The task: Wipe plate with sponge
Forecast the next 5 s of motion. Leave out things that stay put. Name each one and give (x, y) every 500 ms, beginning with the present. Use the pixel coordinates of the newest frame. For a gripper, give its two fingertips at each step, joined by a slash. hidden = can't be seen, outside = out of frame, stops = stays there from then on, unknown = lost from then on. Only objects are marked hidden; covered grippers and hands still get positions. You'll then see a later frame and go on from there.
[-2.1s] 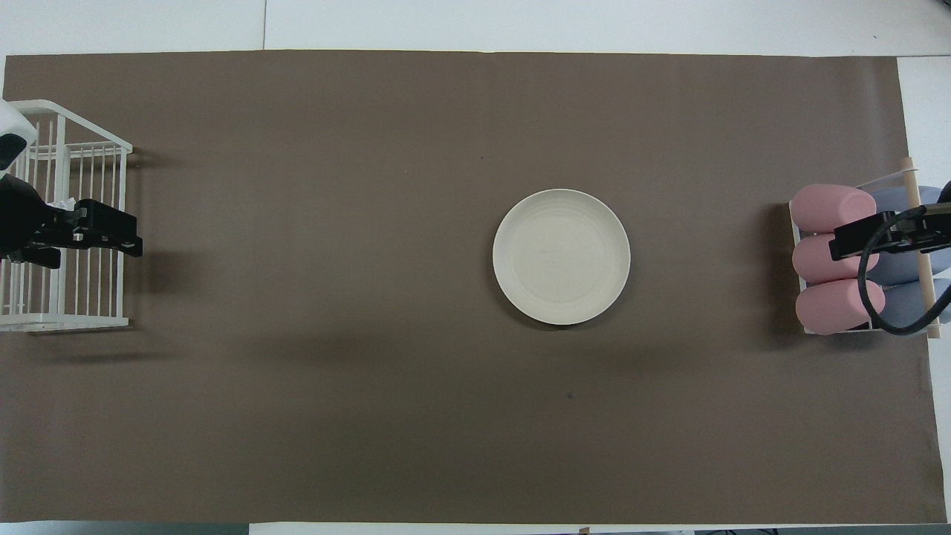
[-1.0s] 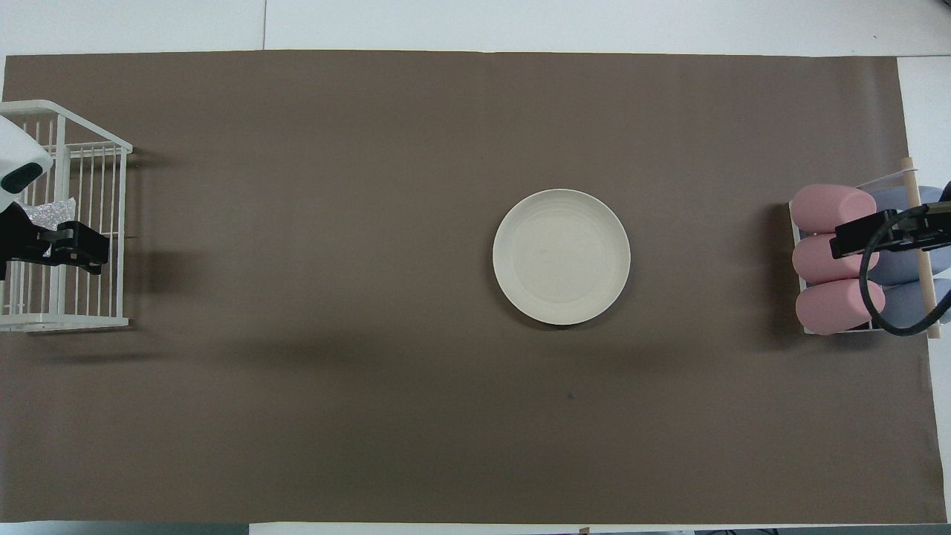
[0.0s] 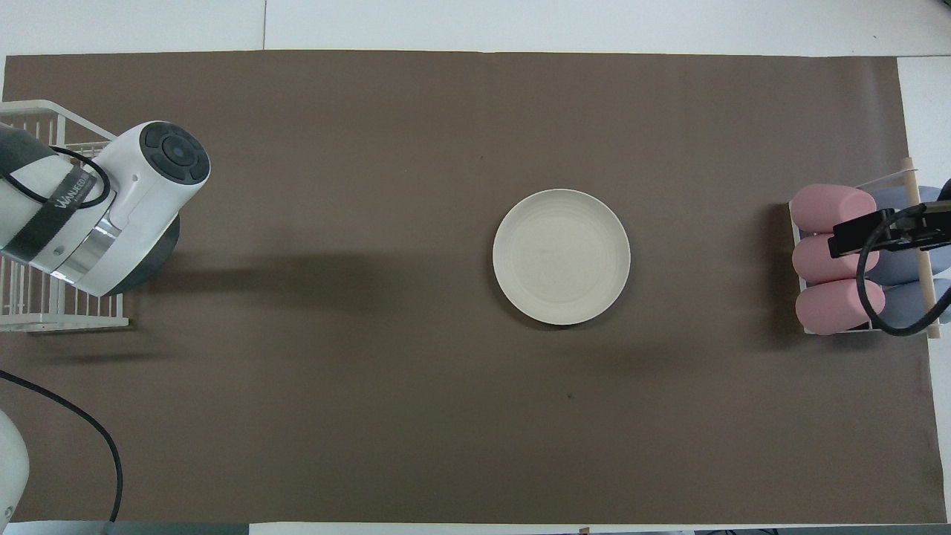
silver mesh sponge: hidden hidden hidden (86, 273) (130, 274) (212, 277) (311, 291) (379, 320) (423, 343) (452, 357) (458, 360)
robot's left gripper: (93, 247)/(18, 229) (68, 241)/(29, 233) (50, 232)/(47, 231) (58, 240)/(53, 240) (93, 257)/(89, 259) (183, 267)/(182, 270) (283, 281)/(283, 284) (352, 316)/(351, 318) (393, 337)/(393, 339) (424, 353)/(424, 355) (430, 358)/(430, 359)
robot's right gripper: (920, 239)/(836, 247) (920, 239)/(836, 247) (920, 240)/(836, 246) (920, 240)/(835, 246) (918, 247)/(832, 240) (852, 280)/(775, 234) (752, 324)/(700, 251) (689, 351)/(654, 270) (561, 365)/(553, 279) (506, 382)/(501, 301) (483, 398)/(481, 318)

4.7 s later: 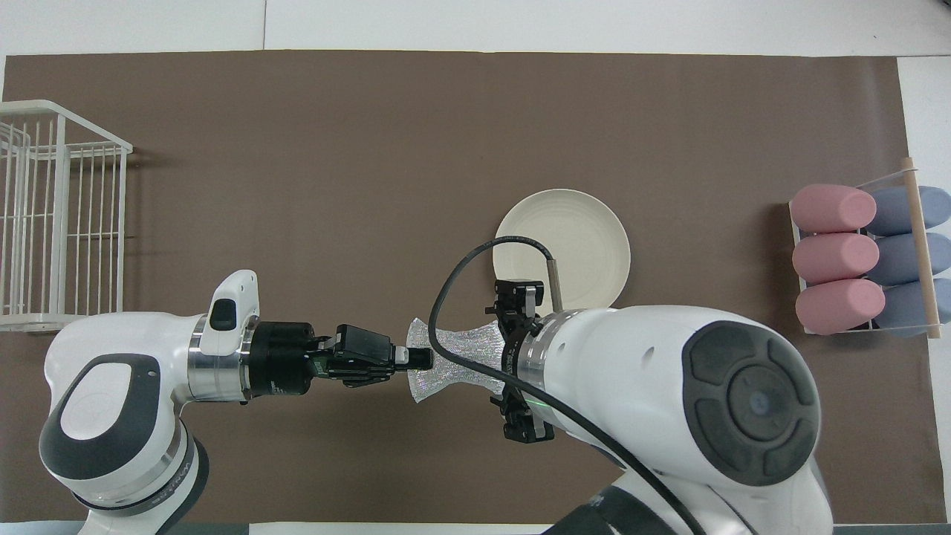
silver mesh sponge: (458, 360) (458, 361) (457, 365) (456, 370) (459, 371) (472, 350) (493, 285) (532, 284) (537, 291) (573, 272) (559, 281)
robot's left gripper: (428, 356)/(428, 358) (430, 358)/(430, 359) (431, 361)/(431, 363) (433, 368)/(433, 369) (421, 363)/(412, 377) (352, 338)/(327, 363) (325, 323)/(295, 348) (311, 320)/(275, 345) (306, 318)/(271, 343) (299, 316)/(264, 342) (294, 313)/(259, 340)
robot's right gripper: (500, 393)/(495, 313) (472, 411)/(468, 334) (468, 392)/(466, 351) (467, 375)/(466, 365) (466, 375)/(466, 367) (490, 349)/(489, 342) (500, 282)/(498, 276) (544, 275)/(542, 270) (543, 286)/(541, 282) (587, 265)/(585, 261) (550, 284)/(548, 279)

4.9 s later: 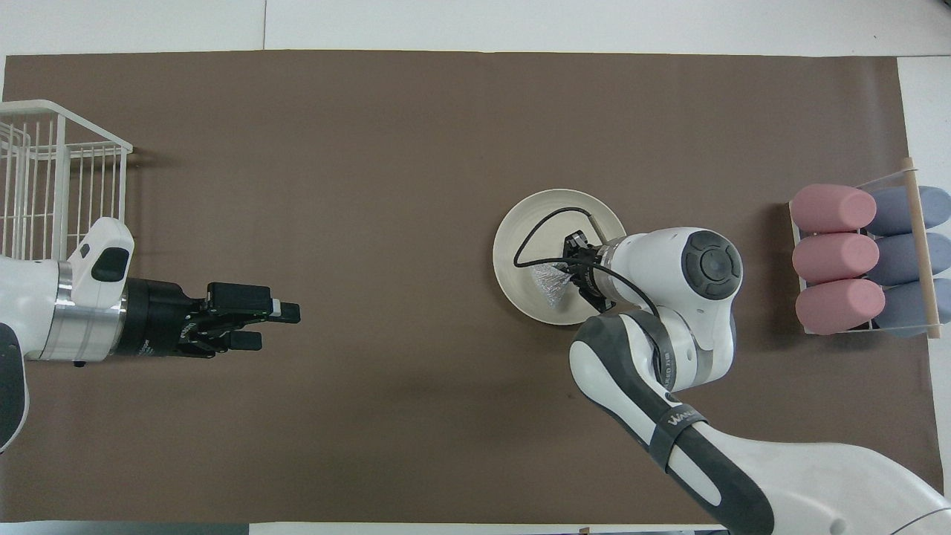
silver mesh sponge: (559, 281) (560, 282) (569, 279) (549, 286) (524, 273) (502, 256) (446, 278) (384, 315) (361, 337) stops
robot's left gripper: (294, 313)/(259, 340) (293, 313)/(258, 340) (293, 313)/(257, 341) (293, 312)/(258, 341) (292, 305)/(257, 335) (295, 305)/(259, 335) (294, 304)/(258, 334) (311, 294)/(287, 333) (333, 286)/(317, 329) (348, 299)/(337, 326) (352, 312)/(348, 320)
robot's right gripper: (569, 274)/(567, 269) (557, 279)/(554, 275) (590, 264)/(587, 260) (551, 282)/(549, 278) (541, 272)/(539, 267) (511, 262)/(509, 256) (441, 283)/(440, 277) (406, 313)/(406, 306) (385, 337)/(384, 330) stops

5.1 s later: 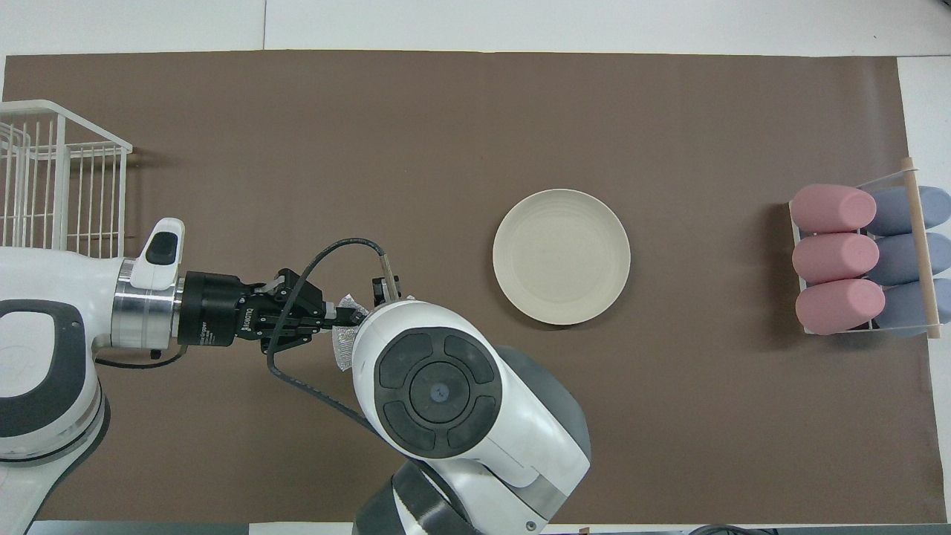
silver mesh sponge: (367, 331) (372, 324) (376, 332) (347, 324) (287, 318) (191, 315) (131, 312) hidden hidden hidden hidden
robot's left gripper: (353, 317)/(352, 318) (353, 317)/(352, 318) (348, 313)/(347, 315) (330, 308)/(329, 310) (264, 294)/(263, 296) (175, 293)/(173, 295) (93, 274)/(89, 275) (18, 225)/(14, 225) (31, 224)/(28, 224) (42, 229)/(39, 229) (57, 232)/(32, 232)
robot's right gripper: (388, 333)/(387, 326) (395, 334)/(392, 313) (527, 281)/(498, 215) (712, 248)/(652, 202) (831, 246)/(756, 226) (874, 238)/(796, 232) (877, 236)/(799, 234) (893, 233)/(816, 238) (900, 230)/(823, 240) (919, 230)/(842, 240) (920, 230)/(842, 241)

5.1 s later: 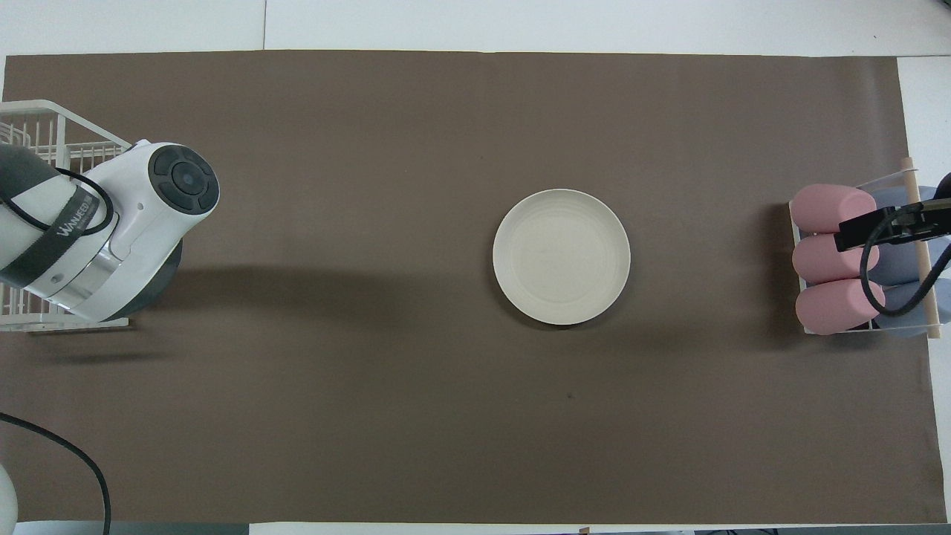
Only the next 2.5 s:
robot's left gripper: (63, 232)/(27, 232) (83, 229)/(2, 230) (83, 229)/outside (72, 249)/outside (117, 273)/(35, 304) (120, 250)/(36, 279)
robot's right gripper: (920, 230)/(842, 241) (906, 228)/(828, 241) (905, 228)/(827, 241) (900, 228)/(823, 241) (892, 225)/(814, 239) (889, 221)/(810, 236)

